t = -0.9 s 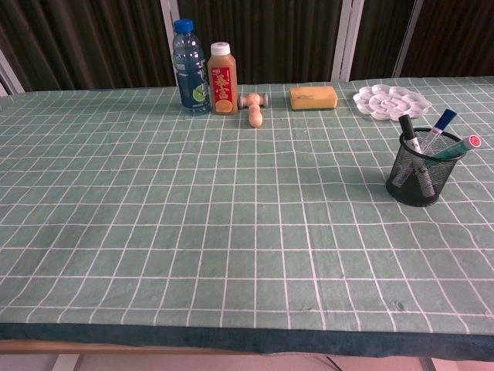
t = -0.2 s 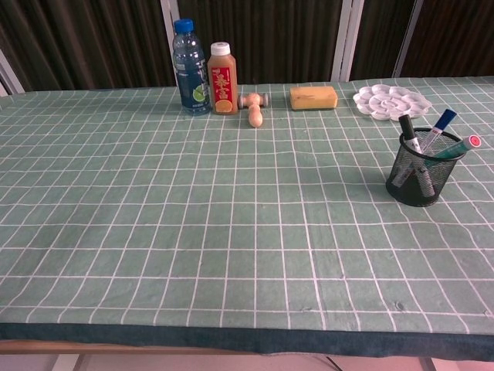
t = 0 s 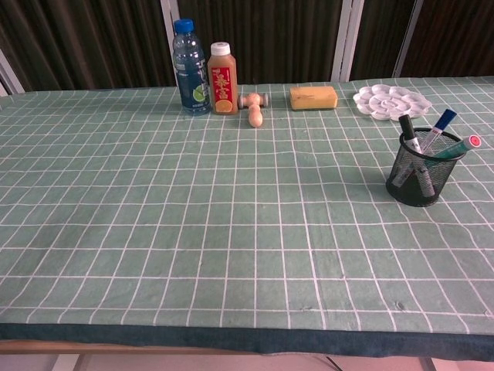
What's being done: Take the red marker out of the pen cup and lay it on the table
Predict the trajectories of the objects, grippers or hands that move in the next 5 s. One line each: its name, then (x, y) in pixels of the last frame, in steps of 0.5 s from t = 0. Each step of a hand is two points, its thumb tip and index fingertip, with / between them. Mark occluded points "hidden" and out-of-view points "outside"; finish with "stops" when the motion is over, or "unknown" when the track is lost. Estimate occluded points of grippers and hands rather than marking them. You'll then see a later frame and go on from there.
red-capped marker with green barrel: (445, 157) (445, 157) (445, 157) (445, 155) (445, 153) (446, 151) (428, 78) (390, 75) (352, 129) (335, 165) (335, 165)
five-fingered robot hand: outside (492, 116)/(481, 78) (482, 158)/(465, 120) (470, 153)/(459, 127) (461, 149)/(453, 136) (464, 143)/(457, 131) (447, 64)/(447, 50) (399, 66)/(399, 49) (361, 115)/(350, 70) (350, 141)/(330, 68) outside

